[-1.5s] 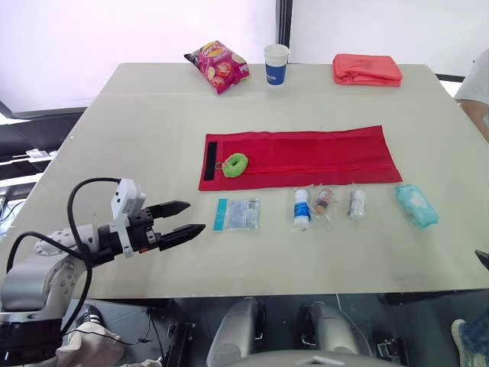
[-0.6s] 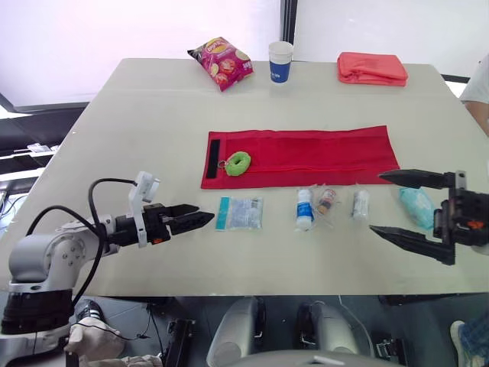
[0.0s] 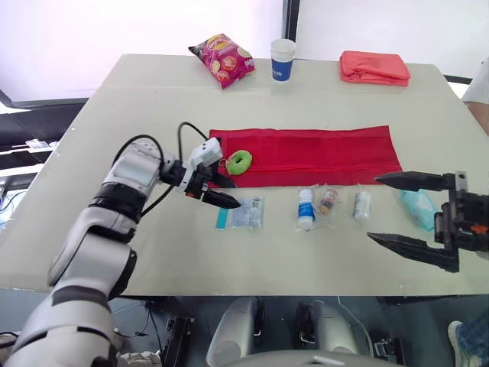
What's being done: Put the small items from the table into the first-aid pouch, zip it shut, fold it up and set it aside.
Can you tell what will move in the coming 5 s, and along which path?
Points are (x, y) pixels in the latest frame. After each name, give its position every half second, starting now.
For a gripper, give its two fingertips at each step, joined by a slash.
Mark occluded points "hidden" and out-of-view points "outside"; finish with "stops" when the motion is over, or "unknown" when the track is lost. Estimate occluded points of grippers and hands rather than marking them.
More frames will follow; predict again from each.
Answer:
clear packet with teal strip: (240, 213) (237, 213) (234, 214) (270, 183) (280, 171) (281, 171) (296, 200) (306, 206) (310, 204) (308, 200) (309, 198)
left gripper: (238, 186)/(241, 205) (238, 193)/(242, 206) (238, 200)/(242, 208) (270, 174)/(273, 177) (276, 163)/(278, 165) (277, 164)/(280, 166) (254, 188)/(268, 196) (246, 150)/(258, 172) (238, 152)/(249, 172) (232, 173)/(239, 187) (235, 156)/(244, 178)
right gripper: (374, 179)/(366, 233) (375, 178)/(361, 228) (376, 178)/(356, 223) (325, 179)/(302, 197) (282, 175)/(275, 179) (280, 170)/(278, 172) (296, 200)/(293, 202) (305, 205)/(303, 207) (308, 203)/(306, 206) (307, 200)/(304, 201) (308, 197)/(306, 199)

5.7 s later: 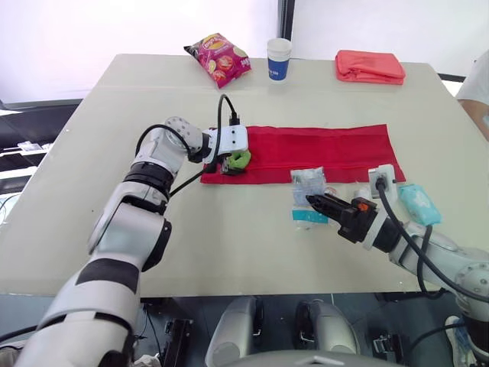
red fabric first-aid pouch: (303, 154) (296, 147) (302, 149) (299, 148) (300, 148) (315, 163) (318, 165) (312, 161) (300, 160) (294, 163) (296, 163)
green plush ring keychain: (238, 159) (215, 134) (225, 132) hidden (224, 130) (234, 177) (242, 186) (237, 190) (231, 196) (225, 201) (225, 202)
clear packet with teal strip: (309, 196) (311, 199) (308, 193) (309, 196) (311, 196) (294, 189) (273, 206) (266, 199) (260, 195) stops
white bottle with blue label: (303, 208) (303, 208) (309, 208) (306, 208) (306, 208) (303, 208) (305, 208) (299, 206) (291, 203) stops
left gripper: (241, 153)/(244, 170) (197, 135)/(202, 140) (228, 128)/(238, 151) (238, 138)/(242, 155) (241, 145)/(244, 150) (267, 171)/(270, 174) (275, 177)/(277, 180) (268, 181)/(271, 184) (261, 182)/(264, 185) (257, 185)/(260, 188) (258, 185)/(261, 188)
right gripper: (308, 195)/(306, 196) (309, 198)/(307, 200) (306, 192)/(304, 194) (307, 196)/(305, 197) (309, 196)/(307, 198) (293, 189)/(290, 191) (272, 206)/(269, 208) (266, 193)/(263, 196) (259, 186)/(256, 188) (276, 182)/(273, 185) (267, 197)/(264, 200)

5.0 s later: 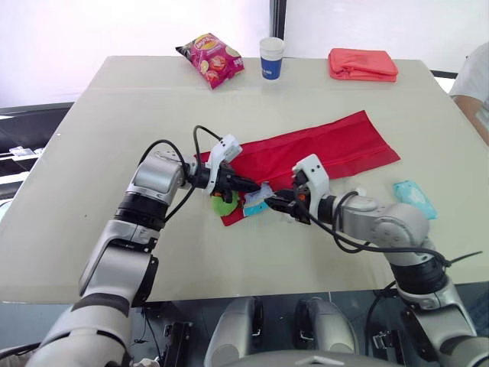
red fabric first-aid pouch: (296, 163) (294, 164) (295, 166) (296, 166) (295, 165) (294, 164) (297, 165) (289, 163) (272, 161) (277, 161) (277, 161)
green plush ring keychain: (225, 202) (223, 206) (224, 209) (226, 209) (227, 210) (227, 208) (226, 204) (206, 196) (174, 186) (181, 181) hidden
clear packet with teal strip: (258, 197) (256, 201) (258, 200) (257, 199) (254, 198) hidden (250, 191) (232, 183) (202, 169) hidden hidden
white bottle with blue label: (294, 204) hidden (294, 202) hidden hidden (283, 206) hidden hidden (291, 206) stops
left gripper: (258, 185)/(261, 188) (258, 188)/(261, 191) (258, 189)/(261, 192) (260, 187)/(263, 190) (260, 185)/(263, 188) (260, 183)/(262, 186) (260, 181)/(263, 184) (244, 174)/(246, 178) (215, 164)/(217, 171) (250, 153)/(259, 174) (270, 156)/(277, 174)
right gripper: (267, 197)/(264, 200) (267, 191)/(265, 194) (272, 187)/(269, 190) (261, 194)/(258, 197) (254, 196)/(252, 199) (248, 196)/(245, 199) (247, 193)/(244, 197) (296, 187)/(286, 203) (375, 178)/(354, 214) (405, 169)/(382, 210) (438, 157)/(411, 203)

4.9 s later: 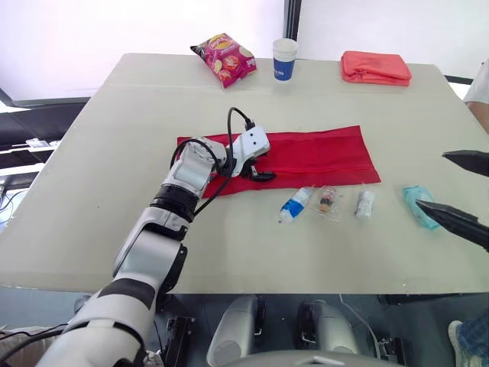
red fabric first-aid pouch: (277, 161) (279, 161) (281, 163) (281, 164) (283, 165) (286, 165) (285, 165) (286, 167) stops
white bottle with blue label: (295, 205) (295, 205) (296, 205) (296, 207) (293, 207) (307, 185) hidden (289, 177) (287, 176) (282, 173) (276, 168)
left gripper: (268, 154)/(277, 176) (276, 163)/(279, 169) (281, 166)/(284, 169) (285, 167)/(288, 171) (287, 167)/(290, 171) (291, 167)/(294, 171) (291, 168)/(294, 171) (292, 169)/(295, 172) (292, 168)/(295, 171) (290, 167)/(293, 170) (287, 165)/(290, 168)
right gripper: (442, 154)/(415, 201) (408, 169)/(384, 212) (329, 185)/(315, 223) (295, 182)/(297, 213) (300, 200)/(298, 210) (313, 179)/(307, 191) (297, 169)/(290, 182) (297, 183)/(293, 190) (296, 184)/(293, 187) (285, 180)/(282, 184) (272, 183)/(268, 187)

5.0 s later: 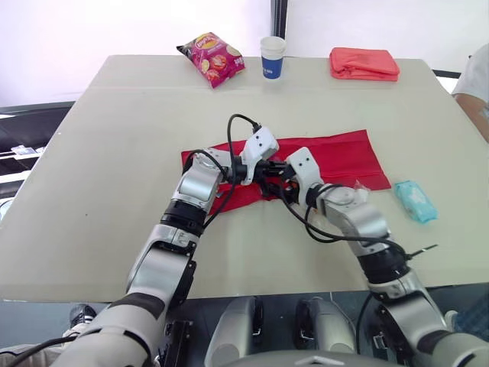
red fabric first-aid pouch: (283, 169) (284, 170) (285, 170) (288, 169) (289, 169) (290, 169) (291, 169) (289, 173) (286, 178) (284, 182) (283, 181)
green plush ring keychain: hidden hidden (191, 186) (192, 186) hidden hidden hidden hidden hidden (215, 236) (203, 232)
clear packet with teal strip: (217, 181) hidden hidden hidden hidden hidden (224, 181) (227, 189) (230, 198) (231, 205) (221, 202)
white bottle with blue label: (276, 168) (278, 168) (279, 167) (282, 167) (283, 167) (284, 167) (285, 166) (285, 170) (285, 175) (283, 179) (275, 178)
wrapped white gauze roll: (360, 198) (366, 202) (368, 204) (369, 204) (353, 199) (332, 193) (312, 187) (306, 182) (303, 177) (299, 173) (290, 169)
small brown bottle in clear wrapper: (323, 206) (332, 203) (335, 203) (337, 203) hidden hidden hidden hidden hidden (328, 203) (329, 204)
left gripper: (287, 165)/(290, 168) (287, 170)/(290, 173) (286, 170)/(289, 173) (290, 169)/(293, 172) (292, 169)/(295, 172) (294, 168)/(297, 171) (296, 168)/(299, 171) (296, 170)/(300, 173) (296, 172)/(300, 175) (295, 175)/(298, 178) (287, 176)/(290, 182)
right gripper: (272, 183)/(268, 187) (372, 176)/(350, 204) (487, 222)/(458, 247) (437, 222)/(405, 230) (396, 214)/(370, 218) (358, 202)/(340, 207) (320, 191)/(309, 196) (315, 187)/(306, 194) (319, 185)/(309, 193) (325, 182)/(314, 192) (342, 172)/(327, 191)

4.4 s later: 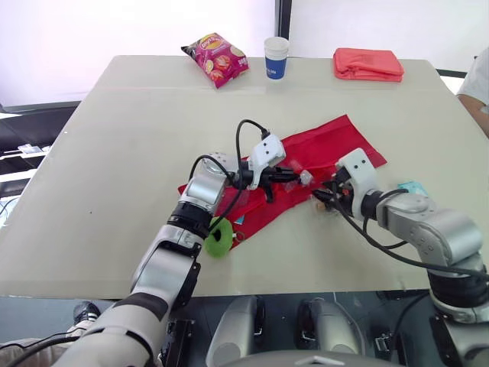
red fabric first-aid pouch: (284, 183) (283, 181) (281, 180) (281, 171) (285, 169) (286, 173) (286, 178) (291, 181) (297, 184) (304, 187) (308, 186)
green plush ring keychain: (218, 237) (206, 233) (193, 228) hidden (188, 191) (187, 191) (186, 192) (189, 194) (195, 196) (201, 199) (200, 206)
clear packet with teal strip: (233, 206) (223, 202) (214, 199) (213, 180) (219, 172) (219, 171) (219, 171) (222, 172) (227, 173) (233, 174) hidden
white bottle with blue label: (285, 179) (277, 178) (269, 177) (269, 167) hidden hidden hidden hidden hidden hidden hidden
wrapped white gauze roll: (301, 174) (292, 169) (282, 165) (283, 159) (288, 157) (290, 161) (291, 166) (295, 170) (301, 172) (307, 175) (307, 174)
small brown bottle in clear wrapper: (328, 203) (329, 204) (331, 204) (337, 207) (340, 208) (340, 212) (339, 217) (334, 218) (327, 216) (320, 214) (322, 209)
left gripper: (296, 174)/(300, 177) (288, 176)/(292, 181) (280, 177)/(284, 184) (278, 164)/(282, 174) (286, 163)/(296, 184) (291, 171)/(300, 188) (296, 181)/(301, 188) (302, 186)/(306, 190) (311, 190)/(314, 193) (319, 193)/(322, 196) (319, 197)/(322, 200)
right gripper: (322, 183)/(311, 192) (339, 174)/(324, 192) (356, 165)/(337, 191) (397, 170)/(374, 203) (403, 176)/(378, 211) (384, 188)/(363, 223) (361, 202)/(345, 238) (345, 209)/(333, 239) (335, 212)/(324, 231) (325, 215)/(316, 223) (324, 206)/(316, 213)

